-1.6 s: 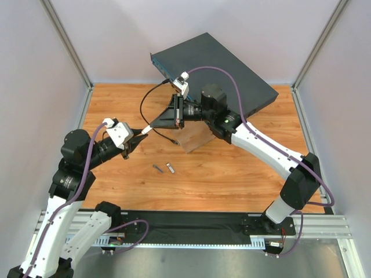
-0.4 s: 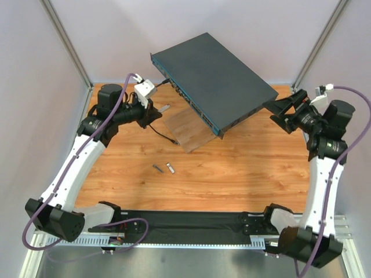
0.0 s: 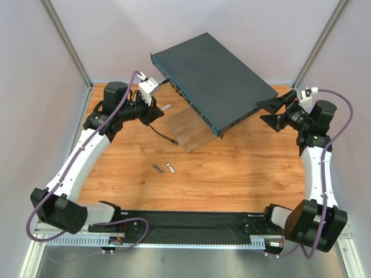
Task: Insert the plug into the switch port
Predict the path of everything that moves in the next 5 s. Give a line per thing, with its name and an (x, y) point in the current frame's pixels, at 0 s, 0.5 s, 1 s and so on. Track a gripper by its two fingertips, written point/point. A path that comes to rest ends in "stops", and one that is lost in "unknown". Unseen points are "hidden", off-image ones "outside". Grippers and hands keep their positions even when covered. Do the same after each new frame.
silver transceiver plug: (166, 107) (169, 104) (173, 100) (174, 99) (176, 99) stops
robot's left gripper: (162, 112)/(163, 113) (166, 105)/(166, 106) (170, 105)/(170, 105) (174, 106)/(174, 107) (174, 103)/(174, 104) stops
robot's right gripper: (258, 103)/(261, 115) (251, 102)/(252, 110) stops

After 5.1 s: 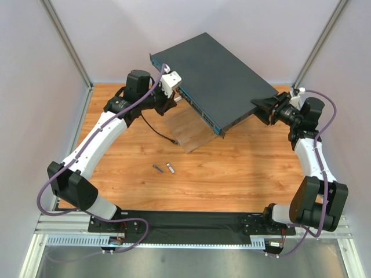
robot's left gripper: (176, 103)/(176, 104) (177, 104)/(177, 104) (179, 105)/(180, 105) (179, 104)/(180, 104) (183, 100)/(184, 101) (176, 99)/(182, 106) (179, 103)/(179, 103) (181, 98)/(181, 98) (183, 100)/(183, 100) (185, 100)/(185, 100) (174, 106)/(176, 108)

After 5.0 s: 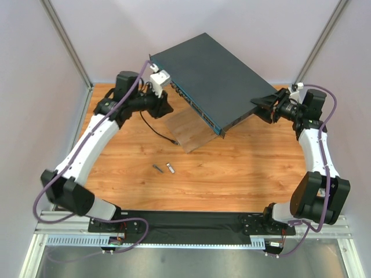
grey metal transceiver plug: (158, 169) (158, 169) (158, 169) hidden (151, 137) (146, 135) (136, 131) (132, 129) (134, 130) (145, 130) (155, 147)
robot's left gripper: (171, 107)/(173, 110) (157, 150)/(158, 161) (158, 161)/(155, 169) (157, 165)/(156, 168) (154, 151)/(154, 151) (130, 126)/(130, 126) (125, 126)/(125, 126) (128, 127)/(128, 127) (131, 127)/(131, 127) (129, 134)/(134, 147) (140, 151)/(142, 163)
robot's right gripper: (251, 102)/(252, 109) (253, 101)/(258, 112) (254, 115)/(265, 121) (256, 120)/(270, 122) (257, 114)/(264, 115) (211, 95)/(217, 93) (143, 122)/(150, 121) (136, 128)/(140, 128) (137, 133)/(138, 133) (151, 134)/(151, 134) (167, 154)/(167, 154)

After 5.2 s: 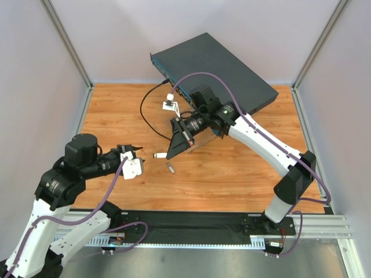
grey metal transceiver plug: (160, 155) (159, 155) (160, 155) (160, 155) (160, 155) (159, 153) (171, 139) (172, 115) (170, 106) (173, 105) (177, 103)
robot's left gripper: (143, 148)/(145, 159) (154, 148)/(154, 160) (158, 150)/(158, 156) (156, 149)/(156, 156) (158, 148)/(158, 157) (158, 152)/(158, 154) (164, 148)/(165, 149) (170, 117)/(171, 118) (164, 110)/(166, 111) (170, 113)/(171, 114) (175, 105)/(176, 106)
robot's right gripper: (167, 157)/(167, 157) (166, 156)/(166, 156) (166, 156)/(166, 156) (167, 157)/(167, 157) (166, 157)/(166, 157) (166, 155)/(168, 154) (201, 113)/(208, 104) (252, 106)/(260, 116) (245, 105)/(250, 115) (245, 108)/(246, 114) (245, 108)/(246, 115)

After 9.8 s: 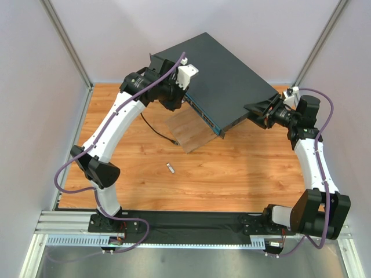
robot's left gripper: (179, 105)/(181, 106) (181, 107)/(182, 107) (182, 105)/(183, 106) (185, 101)/(186, 103) (178, 98)/(185, 105) (177, 103)/(177, 103) (183, 101)/(183, 101) (185, 100)/(185, 100) (185, 100)/(185, 100) (170, 115)/(174, 122) (163, 158)/(161, 171)

